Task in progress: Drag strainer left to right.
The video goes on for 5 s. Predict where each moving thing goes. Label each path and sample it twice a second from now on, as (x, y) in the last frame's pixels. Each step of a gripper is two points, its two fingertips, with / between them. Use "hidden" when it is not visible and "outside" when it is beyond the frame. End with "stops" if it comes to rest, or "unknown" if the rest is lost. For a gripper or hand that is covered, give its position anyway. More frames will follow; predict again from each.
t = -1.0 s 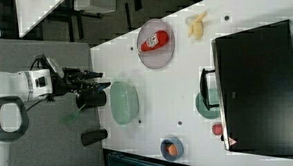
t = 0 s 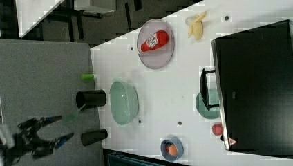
green oval strainer: (124, 102) (124, 102) (124, 102) (124, 102) (124, 102) (131, 102) (140, 101) (149, 101) (159, 98) (168, 98) (176, 98)
robot gripper: (62, 117)/(74, 134) (82, 108)/(90, 124) (102, 99)/(107, 114) (117, 94)/(120, 109) (125, 94)/(128, 111) (135, 92)/(137, 111) (145, 91)/(146, 110) (155, 89)/(155, 110) (167, 86)/(167, 108) (178, 84)/(178, 107) (188, 83)/(188, 108)

